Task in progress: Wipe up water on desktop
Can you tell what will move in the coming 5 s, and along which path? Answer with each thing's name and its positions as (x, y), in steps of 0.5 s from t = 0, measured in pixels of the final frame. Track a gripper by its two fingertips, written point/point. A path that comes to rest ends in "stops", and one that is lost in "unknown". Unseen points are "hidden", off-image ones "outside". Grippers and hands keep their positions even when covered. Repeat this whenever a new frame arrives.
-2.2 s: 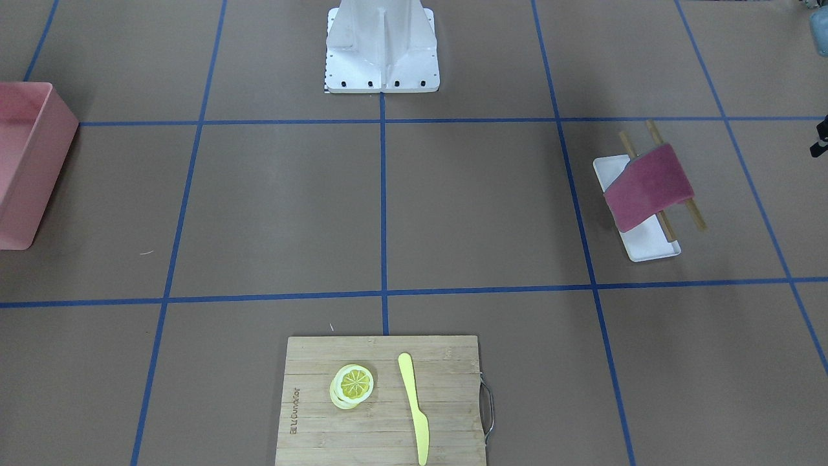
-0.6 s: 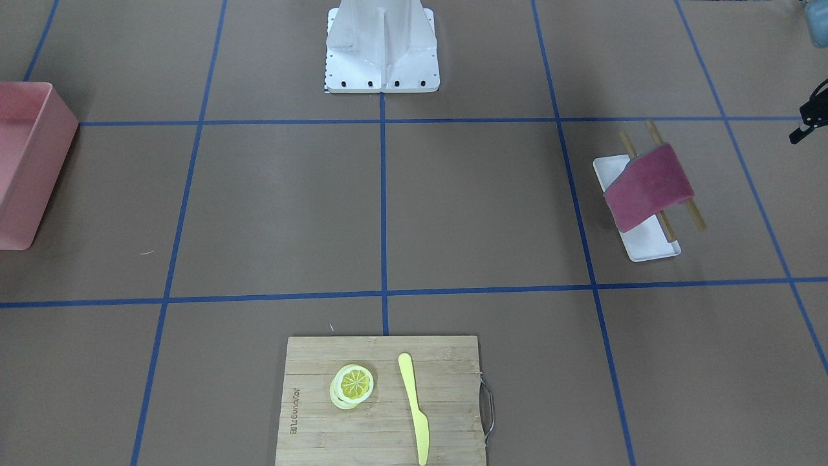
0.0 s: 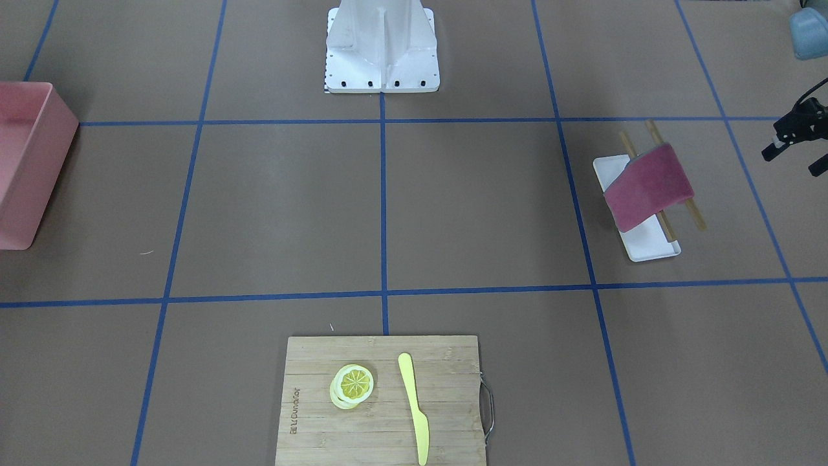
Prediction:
pink cloth: (648, 186) (648, 186) (648, 186) (648, 186) (648, 186) (647, 184) (644, 181) (637, 178) (533, 191) (430, 204) (370, 202)
robot's left gripper: (811, 173)/(767, 159) (743, 177)/(708, 171) (708, 179)/(678, 176) (697, 180)/(672, 177) (692, 180)/(667, 177) (688, 181)/(669, 178) (678, 177)/(676, 177) (653, 166)/(652, 166) (558, 170)/(557, 170) (425, 181)/(423, 181) (377, 189)/(375, 189)
robot's right gripper: outside outside outside outside outside outside outside outside (62, 136)/(13, 161) (214, 132)/(167, 162) (316, 114)/(270, 147)

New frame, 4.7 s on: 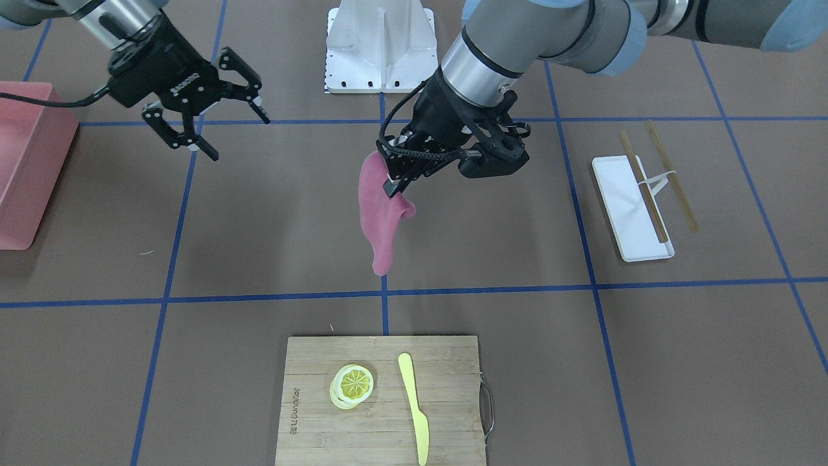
pink cloth: (382, 210) (360, 196) (340, 182) (336, 174) (333, 167) (327, 160) (320, 155) (289, 156) (254, 159) (246, 170) (278, 185)
robot's left gripper: (393, 190)/(391, 190) (363, 181)/(361, 181) (348, 164)/(346, 164) (338, 147)/(336, 148) (334, 142)/(332, 142) (358, 135)/(340, 135) (461, 136)/(419, 134) (488, 147)/(447, 146) (491, 149)/(450, 148) (503, 152)/(462, 151) (598, 179)/(556, 178)
robot's right gripper: (270, 121)/(223, 153) (341, 111)/(295, 144) (351, 116)/(305, 147) (350, 125)/(304, 153) (340, 138)/(322, 149) (320, 140)/(317, 141) (323, 140)/(320, 141) (334, 130)/(332, 131) (248, 149)/(246, 149) (226, 157)/(223, 157) (319, 164)/(317, 164)

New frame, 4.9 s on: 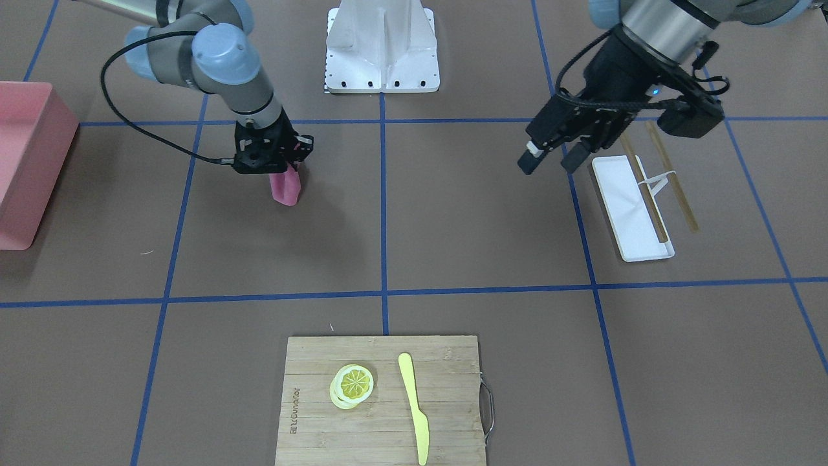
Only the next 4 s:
pink cloth: (286, 184) (254, 187) (187, 169) (141, 154) hidden (4, 160) stops
robot's left gripper: (565, 170)/(524, 169) (695, 194)/(650, 190) (753, 190)/(706, 185) (768, 203)/(720, 198) (767, 208)/(719, 204) (768, 209)/(720, 204) (798, 205)/(747, 197) outside/(798, 166) outside/(817, 149)
robot's right gripper: (300, 165)/(298, 165) (304, 170)/(302, 170) (195, 159)/(193, 159) (84, 131)/(81, 131) outside outside outside outside outside

